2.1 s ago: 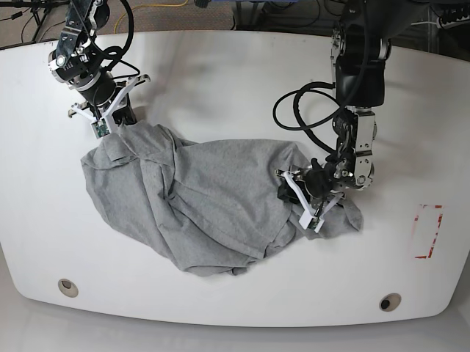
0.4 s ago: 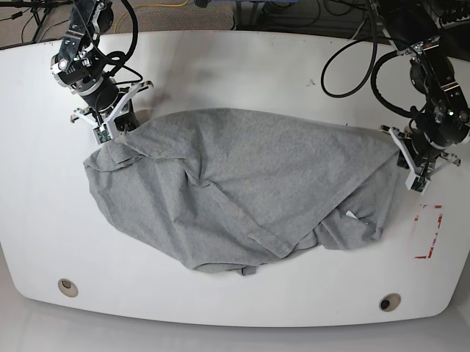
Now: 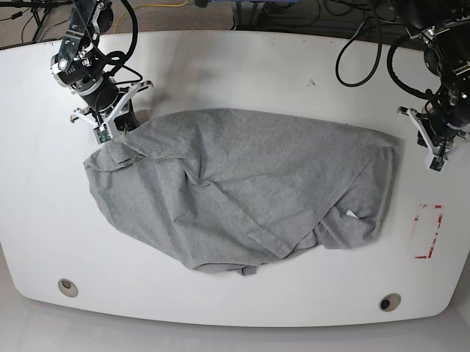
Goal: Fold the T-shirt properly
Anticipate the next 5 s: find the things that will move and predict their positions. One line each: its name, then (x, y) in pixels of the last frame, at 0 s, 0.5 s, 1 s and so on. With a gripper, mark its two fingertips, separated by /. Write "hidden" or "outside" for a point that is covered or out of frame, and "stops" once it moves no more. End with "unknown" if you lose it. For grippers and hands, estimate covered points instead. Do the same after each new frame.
grey T-shirt: (241, 183) (241, 183) (241, 183) (241, 183) (241, 183) (239, 182) (241, 180) (252, 181) (265, 171) (266, 157) (267, 154)
robot's left gripper: (421, 146)/(421, 146) (418, 159)/(407, 154) (382, 204)/(359, 195) (349, 206)/(328, 198) (334, 205)/(316, 200) (314, 199)/(313, 199) (328, 194)/(328, 194) (367, 182)/(366, 181) (403, 165)/(402, 164) (441, 142)/(440, 142) (455, 94)/(454, 94)

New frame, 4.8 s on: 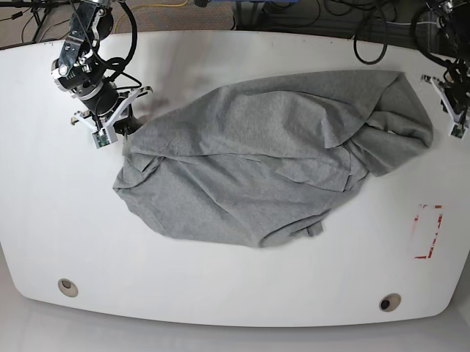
grey T-shirt: (267, 154) (267, 154) (267, 154) (267, 154) (267, 154) (267, 154) (269, 154) (271, 155) (274, 166) (281, 186) (271, 237)
robot's left gripper: (448, 113)/(447, 113) (454, 101)/(448, 99) (451, 152)/(430, 146) (427, 165)/(407, 161) (435, 155)/(416, 150) (433, 141)/(414, 137) (434, 142)/(417, 139) (427, 144)/(426, 144) (454, 156)/(453, 156) (464, 200)/(463, 200) outside
robot's right gripper: (134, 135)/(132, 135) (134, 135)/(132, 136) (134, 135)/(132, 136) (134, 136)/(133, 137) (134, 136)/(133, 137) (134, 136)/(133, 137) (134, 136)/(133, 137) (134, 136)/(133, 136) (134, 136)/(133, 137) (126, 174)/(124, 175) (89, 247)/(88, 247)

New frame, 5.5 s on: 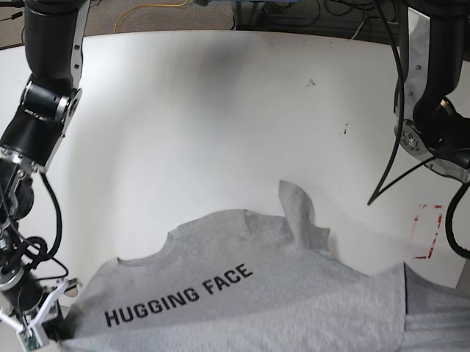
grey T-shirt: (257, 295) (246, 334) (253, 287) (253, 211) (255, 178) (257, 145) (258, 141) (258, 137) (260, 134) (261, 132) (267, 133)
robot's left gripper: outside outside outside (453, 223)/(452, 224) (448, 168)/(447, 168) (455, 139)/(454, 139) (458, 131)/(457, 131) (460, 127)/(459, 127) (461, 127)/(460, 127) (462, 133)/(461, 132) (465, 140)/(464, 140)
robot's right gripper: (64, 337)/(62, 337) outside (43, 308)/(41, 308) (79, 204)/(77, 205) (103, 137)/(102, 137) (115, 101)/(113, 101) (116, 93)/(114, 94) (117, 89)/(115, 89) (121, 85)/(119, 85) (125, 79)/(123, 80) (141, 73)/(112, 78)

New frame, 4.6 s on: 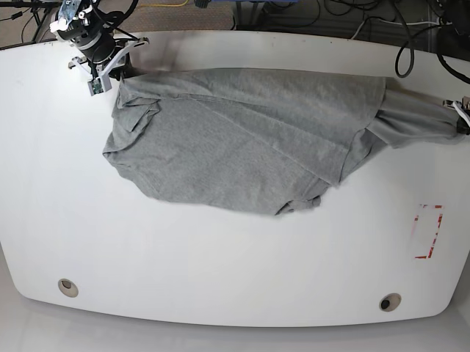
grey T-shirt: (261, 132) (268, 133) (272, 133) (275, 133) (275, 133) (275, 133) (276, 133) (276, 133) (276, 133) (272, 139) (261, 160)
robot's left gripper: (463, 136)/(462, 136) (465, 139)/(464, 139) (464, 139)/(463, 139) (467, 137)/(467, 137) (468, 138)/(467, 138) (463, 137)/(463, 136) (464, 137)/(463, 136) (464, 137)/(463, 137) (459, 142)/(458, 141) (451, 153)/(450, 153) (444, 190)/(443, 190)
robot's right gripper: (128, 77)/(121, 79) (141, 72)/(111, 77) (108, 77)/(78, 79) (89, 115)/(59, 117) (126, 173)/(96, 176) (164, 210)/(136, 215) (191, 202)/(165, 207) (200, 198)/(175, 203) (187, 194)/(185, 194) (173, 175)/(171, 176) (136, 210)/(135, 211)

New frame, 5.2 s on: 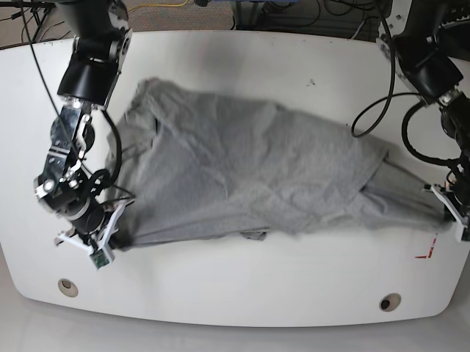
grey T-shirt: (257, 169) (257, 319) (264, 334) (275, 280) (278, 299) (281, 318) (280, 318) (268, 268) (258, 204) (258, 172) (259, 156)
robot's left gripper: (453, 226)/(452, 225) outside outside outside outside outside outside (469, 293)/(469, 293) (449, 190)/(448, 190) (448, 142)/(447, 142) (449, 120)/(448, 120)
robot's right gripper: (114, 250)/(112, 250) (57, 344)/(54, 345) (59, 317)/(57, 318) (60, 315)/(58, 315) (57, 326)/(55, 326) outside outside (70, 258)/(68, 258) (104, 160)/(102, 161) (113, 114)/(112, 114) (118, 93)/(116, 94)

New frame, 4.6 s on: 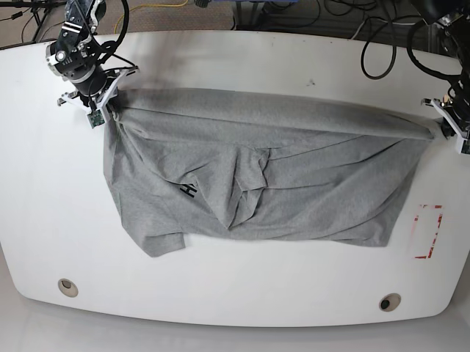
grey T-shirt: (257, 168) (260, 153) (265, 139) (266, 138) (266, 139) (264, 144) (261, 147) (258, 148) stops
robot's left gripper: (447, 136)/(446, 136) (449, 115)/(448, 115) (457, 99)/(451, 97) (465, 110)/(447, 105) outside/(459, 132) outside/(468, 135) outside/(460, 155) outside/(460, 161) outside/(454, 162) outside/(452, 163) outside/(453, 170)
robot's right gripper: (115, 110)/(114, 110) (119, 90)/(117, 90) (130, 74)/(111, 81) (133, 99)/(108, 107) (134, 112)/(108, 119) (122, 102)/(97, 107) (98, 139)/(73, 139) (106, 109)/(81, 110) (108, 122)/(84, 124) (100, 165)/(77, 164) (117, 181)/(96, 178)

